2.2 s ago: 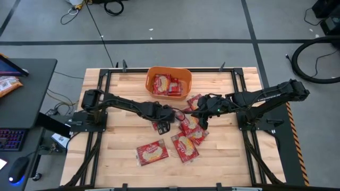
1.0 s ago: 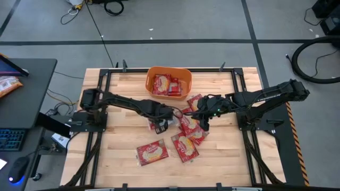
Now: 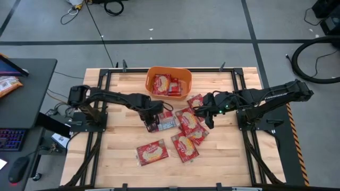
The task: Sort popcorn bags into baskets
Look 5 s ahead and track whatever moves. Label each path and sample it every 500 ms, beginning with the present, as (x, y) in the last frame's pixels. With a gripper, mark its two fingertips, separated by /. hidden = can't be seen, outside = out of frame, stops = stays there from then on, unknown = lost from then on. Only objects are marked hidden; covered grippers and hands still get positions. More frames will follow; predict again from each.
robot's left gripper: (150, 122)/(151, 124) (153, 114)/(155, 116) (153, 113)/(156, 118) (152, 118)/(154, 124) (152, 121)/(153, 123) (151, 119)/(152, 119) (158, 107)/(158, 107) (164, 116)/(165, 119) (180, 127)/(181, 133) (183, 119)/(181, 124) (182, 117)/(180, 122)
robot's right gripper: (194, 115)/(194, 112) (194, 115)/(195, 113) (194, 114)/(194, 112) (193, 114)/(194, 111) (193, 114)/(194, 111) (193, 114)/(193, 111) (193, 115)/(193, 112) (196, 113)/(197, 111) (205, 117)/(206, 115) (214, 117)/(215, 116) (213, 116)/(215, 114)

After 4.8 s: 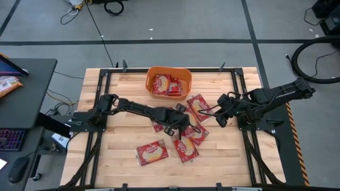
red popcorn bag: (188, 121) (187, 121) (185, 113) (181, 95) (173, 86) (169, 85) stops
robot's left gripper: (181, 117)/(179, 121) (183, 119)/(180, 123) (179, 119)/(179, 120) (175, 108)/(175, 108) (164, 83)/(164, 83) (168, 90)/(170, 94) (168, 118)/(170, 124) (152, 152)/(153, 159) (145, 163)/(147, 170) (146, 160)/(148, 170) (143, 159)/(144, 167)
robot's right gripper: (214, 116)/(215, 114) (213, 116)/(214, 114) (213, 115)/(214, 113) (212, 112)/(213, 110) (209, 110)/(210, 108) (207, 110)/(209, 108) stops

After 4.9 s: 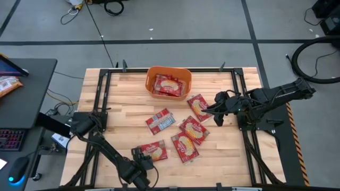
red popcorn bag: (151, 152) (151, 152) (151, 152) (152, 151) (154, 149) (156, 147) (158, 144) (161, 138) (167, 98) (167, 83) (167, 83)
robot's left gripper: (143, 159)/(145, 168) (142, 162)/(142, 163) (143, 162)/(143, 162) (144, 159)/(144, 159) (146, 158)/(146, 158) (149, 154)/(149, 154) (154, 152)/(154, 152) (154, 146)/(156, 150) (150, 126)/(152, 130) (148, 121)/(151, 125) (146, 119)/(148, 123)
robot's right gripper: (206, 111)/(207, 109) (206, 111)/(207, 109) (205, 111)/(206, 109) (188, 129)/(188, 125) (179, 143)/(177, 132) (173, 151)/(170, 142) (171, 146)/(170, 141) (170, 136)/(169, 136) (177, 98)/(177, 97) (176, 84)/(176, 83) (173, 82)/(173, 79)

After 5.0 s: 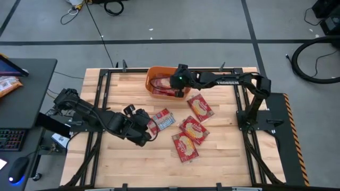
red popcorn bag with blue and white label: (160, 121) (160, 121) (160, 121) (160, 121) (162, 122) (164, 123) (167, 125) (170, 126) stops
robot's left gripper: (146, 119)/(148, 123) (154, 123)/(156, 128) (153, 124)/(154, 128) (150, 116)/(153, 120) (150, 121)/(154, 126) (152, 125)/(155, 129) (154, 127)/(154, 127) (160, 129)/(160, 129) (162, 132)/(163, 133) (167, 120)/(171, 124) (168, 124)/(172, 128)
robot's right gripper: (173, 82)/(173, 79) (180, 86)/(182, 82) (198, 101)/(199, 97) (202, 105)/(203, 101) (201, 105)/(202, 101) (201, 104)/(202, 100) (200, 105)/(201, 101) (185, 119)/(184, 115) (182, 119)/(182, 113) (186, 108)/(187, 103) (191, 103)/(192, 98)

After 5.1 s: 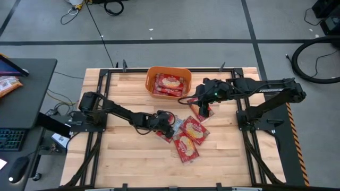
red popcorn bag with blue and white label: (169, 128) (170, 129) (171, 125) (171, 105) (169, 90) (167, 81) (166, 80) stops
robot's left gripper: (168, 125)/(172, 129) (170, 128)/(170, 128) (170, 123)/(170, 123) (169, 104)/(169, 104) (167, 78)/(167, 78) (166, 75)/(166, 76) (168, 73)/(169, 77) (177, 99)/(178, 102) (168, 120)/(170, 125) (166, 131)/(168, 136) (168, 133)/(170, 137)
robot's right gripper: (191, 103)/(192, 97) (192, 103)/(193, 98) (194, 104)/(195, 98) (194, 103)/(195, 97) (194, 101)/(195, 96) (195, 98)/(196, 93) (195, 96)/(197, 91) (198, 105)/(199, 100) (204, 117)/(205, 112) (203, 128)/(204, 123) (205, 129)/(206, 126)

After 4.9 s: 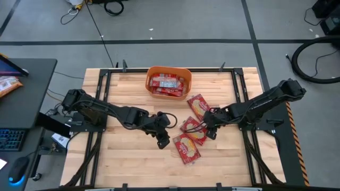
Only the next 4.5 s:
red popcorn bag: (194, 131) (184, 135) (180, 136) (176, 138) (176, 138) (176, 138) (176, 137) (173, 131) (171, 99) (168, 83)
red popcorn bag: (187, 149) (185, 154) (184, 155) stops
robot's left gripper: (168, 133)/(170, 138) (167, 134)/(169, 138) (158, 130)/(160, 134) (158, 133)/(160, 138) (162, 134)/(162, 142) (163, 135)/(162, 144) (163, 136)/(163, 139) (162, 136)/(162, 137) (160, 103)/(160, 103) (156, 83)/(156, 83)
robot's right gripper: (206, 129)/(207, 125) (192, 136)/(194, 132) (186, 135)/(186, 131) (200, 124)/(200, 120) (208, 121)/(210, 117) (212, 120)/(214, 116) (212, 120)/(214, 116) (212, 119)/(213, 115) (210, 116)/(211, 112) (209, 117)/(210, 113)

